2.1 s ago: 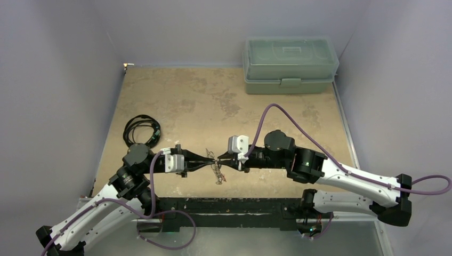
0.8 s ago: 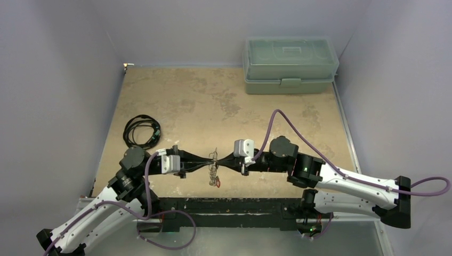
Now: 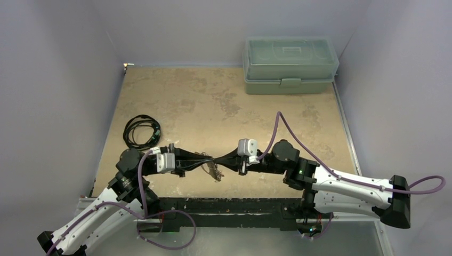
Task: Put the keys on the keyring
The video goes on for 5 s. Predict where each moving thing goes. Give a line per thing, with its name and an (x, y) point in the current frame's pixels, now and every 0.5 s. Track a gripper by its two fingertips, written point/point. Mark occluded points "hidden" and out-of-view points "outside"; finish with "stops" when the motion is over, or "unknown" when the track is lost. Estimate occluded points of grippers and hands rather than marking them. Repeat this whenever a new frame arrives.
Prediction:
robot's right gripper: (213, 161)/(213, 161) (218, 160)/(218, 160) (216, 163)/(217, 158) (215, 164)/(216, 156) (215, 162)/(217, 154) (216, 170)/(218, 155) (214, 171)/(214, 163) (214, 171)/(214, 164) (213, 175)/(214, 161) (211, 167)/(212, 160) (213, 166)/(214, 161)

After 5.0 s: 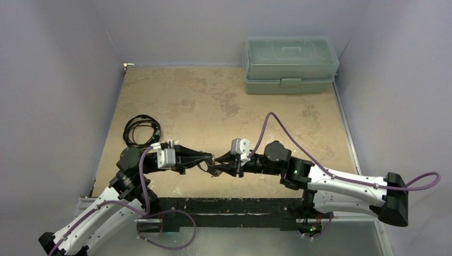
grey metal keyring plate: (210, 166) (210, 164) (211, 163) (213, 159) (221, 156) (220, 160) (206, 154) (206, 152) (208, 151) stops
key with black tag: (216, 165) (218, 165) (217, 164) (220, 157) (226, 160) (225, 167) (206, 163) hidden hidden hidden hidden
key with red tag: (218, 173) (218, 174) (216, 176) (215, 175) (226, 167) (222, 171) (201, 163) stops
robot's left gripper: (212, 154)/(212, 155) (212, 154)/(212, 155) (212, 154)/(212, 155) (213, 154)/(213, 155) (213, 153)/(213, 154) (205, 131)/(214, 154) (177, 115)/(198, 127) (160, 114)/(185, 121) stops
robot's right gripper: (213, 166)/(213, 161) (214, 168)/(215, 160) (215, 166)/(216, 163) (219, 158)/(219, 158) (226, 147)/(226, 147) (224, 150)/(224, 150) (207, 148)/(207, 148) (200, 142)/(200, 142) (223, 159)/(223, 159) (230, 165)/(230, 165) (233, 163)/(239, 157)

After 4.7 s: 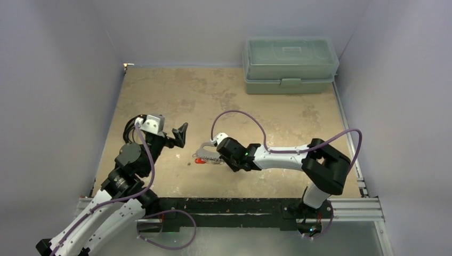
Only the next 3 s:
robot's left gripper: (162, 114)/(186, 123) (163, 114)/(187, 123) (167, 115)/(191, 123) (175, 119)/(197, 126) (152, 106)/(176, 107) (154, 110)/(178, 111) unknown
robot's right gripper: (233, 163)/(234, 162) (233, 162)/(244, 152) (238, 128)/(260, 120) (263, 124)/(284, 119) (274, 125)/(293, 122) (272, 126)/(292, 122) unknown

